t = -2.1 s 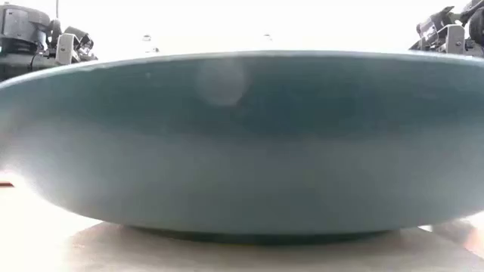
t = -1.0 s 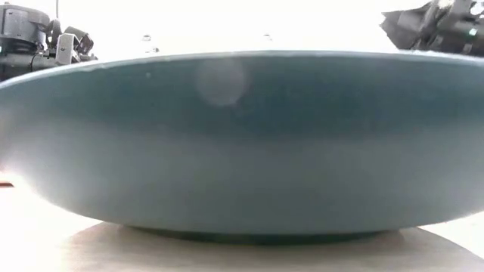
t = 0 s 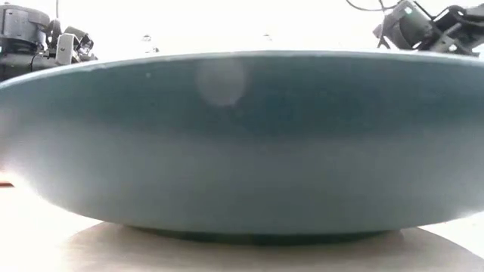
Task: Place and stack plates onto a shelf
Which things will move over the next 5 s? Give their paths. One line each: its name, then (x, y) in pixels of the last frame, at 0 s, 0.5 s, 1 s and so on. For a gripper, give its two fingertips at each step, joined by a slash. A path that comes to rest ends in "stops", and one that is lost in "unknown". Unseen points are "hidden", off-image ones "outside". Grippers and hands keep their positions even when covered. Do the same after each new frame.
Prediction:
robot's right gripper: (343, 127)/(343, 128) (373, 139)/(376, 137) (375, 164)/(378, 162) (371, 152)/(371, 152) (330, 56)/(330, 56) (280, 83)/(280, 83) (280, 94)/(280, 93) (280, 90)/(281, 90) (282, 62)/(283, 62) (282, 51)/(282, 51) (301, 10)/(301, 11)

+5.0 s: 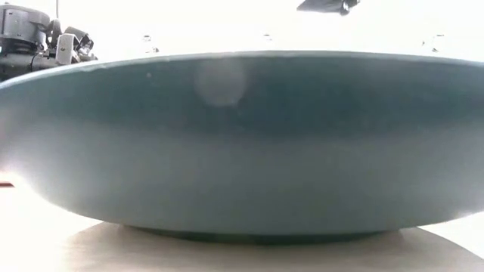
robot's left gripper: (137, 79)/(137, 79) (137, 79)/(137, 79) (137, 79)/(137, 79) (138, 76)/(138, 76) (136, 41)/(136, 41) (144, 46)/(144, 46) (169, 83)/(169, 83) (239, 95)/(239, 95) (190, 116)/(190, 118) (108, 138)/(108, 141) (87, 138)/(89, 138)
robot's right gripper: (301, 10)/(301, 11) (305, 33)/(305, 34) (310, 53)/(310, 53) (346, 36)/(345, 37) (368, 21)/(367, 22) (368, 21)/(367, 22) (368, 22)/(366, 24) (365, 25)/(364, 26) (362, 31)/(361, 33) (361, 34)/(360, 36) (362, 37)/(361, 38)

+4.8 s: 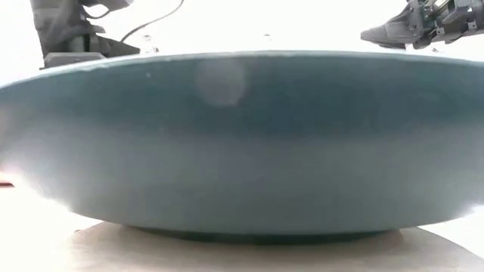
peach plate: (8, 168) (8, 168) (8, 168) (36, 148) (180, 48) (257, 36) (281, 60) hidden hidden hidden hidden
robot's left gripper: (91, 137)/(92, 139) (95, 140)/(98, 138) (75, 170)/(78, 175) (76, 174)/(76, 175) (174, 40)/(174, 40) (255, 20)/(255, 20) (277, 45)/(277, 46) (286, 71)/(286, 71) (280, 73)/(281, 75) (271, 58)/(274, 62) (247, 8)/(252, 5)
robot's right gripper: (362, 37)/(361, 38) (362, 37)/(361, 38) (361, 39)/(360, 40) (361, 39)/(360, 40) (360, 39)/(359, 40) (360, 40)/(359, 41) (359, 35)/(358, 36) (359, 36)/(358, 37) (359, 36)/(358, 37) (359, 37)/(358, 38) (364, 61)/(363, 62)

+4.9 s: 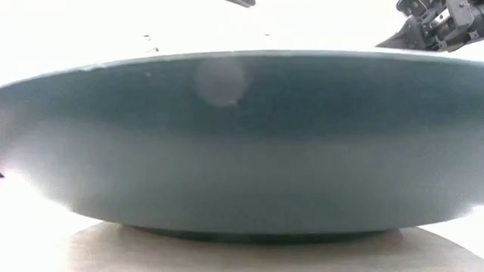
robot's left gripper: (250, 7)/(255, 5) (233, 6)/outside (230, 8)/(234, 2) stops
robot's right gripper: (364, 57)/(363, 58) (355, 76)/(354, 77) (354, 89)/(353, 89) (409, 122)/(407, 123) (399, 159)/(387, 160) (386, 161)/(377, 159) (380, 160)/(374, 158) (391, 165)/(390, 165) (368, 98)/(368, 98) (313, 29)/(313, 29) (304, 63)/(304, 63)

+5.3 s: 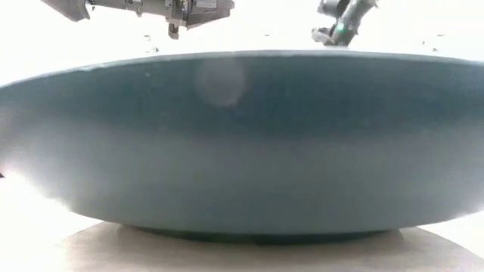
pale yellow plate: hidden hidden hidden hidden hidden hidden hidden hidden (151, 17) (230, 38) hidden
robot's left gripper: (231, 11)/(234, 4) (231, 11)/(234, 4) (231, 12)/(234, 5) (231, 25)/(235, 19) (158, 81)/(157, 74) (12, 119)/outside outside outside (159, 61)/(159, 60) (222, 33)/(222, 33) (260, 56)/(260, 56)
robot's right gripper: (317, 76)/(317, 76) (306, 95)/(307, 95) (314, 57)/(316, 61) outside outside/(344, 12) (353, 5)/(342, 17) (352, 2)/(341, 15) (352, 3)/(341, 15) (361, 23)/(349, 35) (378, 47)/(364, 57) (384, 30)/(369, 41)

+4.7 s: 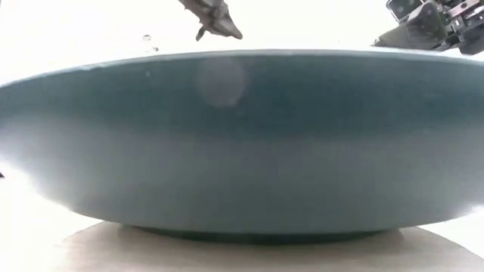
robot's left gripper: (240, 38)/(240, 38) (262, 71)/(263, 70) (263, 73)/(264, 71) (257, 58)/(261, 54) outside outside (212, 13)/(211, 4) (212, 17)/(212, 8) (212, 21)/(212, 13) (211, 28)/(211, 19) (211, 28)/(211, 19)
robot's right gripper: (381, 38)/(367, 48) (384, 30)/(369, 41) (384, 31)/(370, 42) (384, 31)/(370, 42) (383, 28)/(369, 40) (395, 44)/(382, 56) outside outside outside outside outside

